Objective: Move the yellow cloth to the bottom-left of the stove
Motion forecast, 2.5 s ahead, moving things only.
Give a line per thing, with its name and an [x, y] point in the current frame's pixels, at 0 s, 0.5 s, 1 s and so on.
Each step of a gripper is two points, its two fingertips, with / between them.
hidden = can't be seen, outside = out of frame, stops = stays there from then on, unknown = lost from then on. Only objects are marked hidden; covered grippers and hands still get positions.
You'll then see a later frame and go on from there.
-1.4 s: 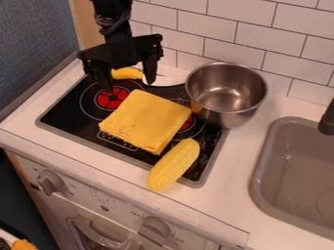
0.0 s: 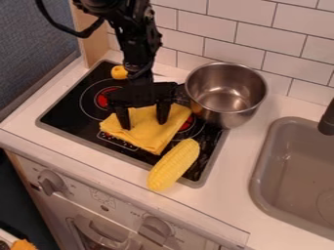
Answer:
yellow cloth: [146, 123] [123, 110] [100, 97] [71, 89] [68, 94] [68, 96]
black robot gripper: [127, 129]/[162, 124] [104, 120]/[137, 112] [81, 108]/[114, 98] [53, 99]/[85, 89] [49, 104]/[82, 94] [43, 92]/[78, 80]

